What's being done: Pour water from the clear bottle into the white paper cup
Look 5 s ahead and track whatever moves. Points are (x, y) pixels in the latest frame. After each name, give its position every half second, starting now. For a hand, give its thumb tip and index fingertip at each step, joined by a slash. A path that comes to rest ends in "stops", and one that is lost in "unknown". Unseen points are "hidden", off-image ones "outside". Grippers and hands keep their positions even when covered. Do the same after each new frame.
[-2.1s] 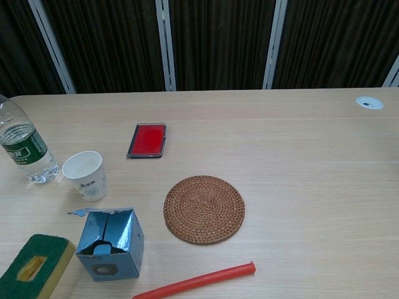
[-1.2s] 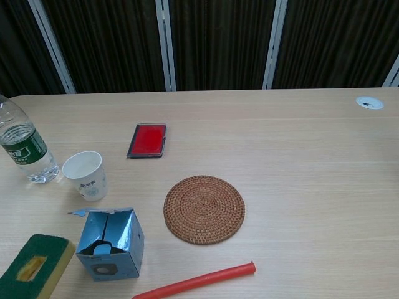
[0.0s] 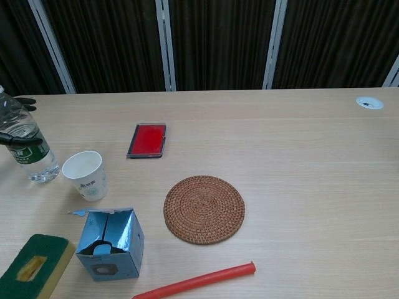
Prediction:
clear water bottle with green label: (24, 138) (25, 129) (19, 109) (8, 100) (16, 113) (29, 123) (30, 126) (30, 125) (30, 125) (29, 123) (31, 121)
left robot hand: (42, 141)/(36, 101) (43, 127)/(42, 114) (38, 112)/(37, 97) (24, 115)/(29, 90) (29, 132)/(43, 100) (42, 143)/(60, 109) (42, 147)/(64, 114) (40, 146)/(66, 116) (39, 146)/(66, 116) (38, 142)/(66, 113) (39, 141)/(67, 112)

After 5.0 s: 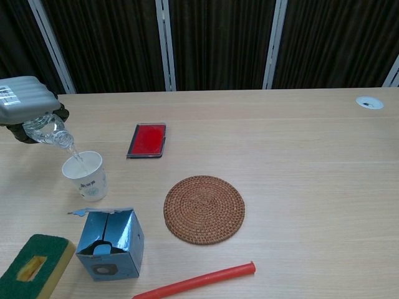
clear water bottle with green label: (31, 121) (33, 123) (33, 123) (32, 123) (33, 125) (34, 125) (33, 124) (34, 123) (35, 123) (45, 119) (52, 101)
left robot hand: (39, 141)/(67, 112) (41, 143)/(69, 114) (42, 143)/(69, 113) (40, 143)/(69, 113) (41, 145)/(70, 116) (41, 145)/(70, 116) (40, 144)/(70, 115) (40, 143)/(71, 115) (42, 142)/(71, 113) (59, 138)/(75, 102) (71, 110)/(75, 96)

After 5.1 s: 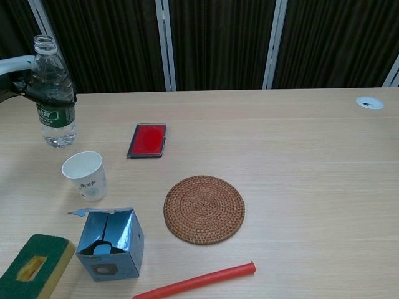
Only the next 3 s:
clear water bottle with green label: (54, 97) (67, 109) (64, 115) (59, 123) (53, 125) stops
left robot hand: (74, 104)/(75, 95) (87, 111)/(85, 99) (83, 116)/(80, 105) (80, 127)/(83, 111) (70, 132)/(67, 93) (33, 124)/(37, 75) outside

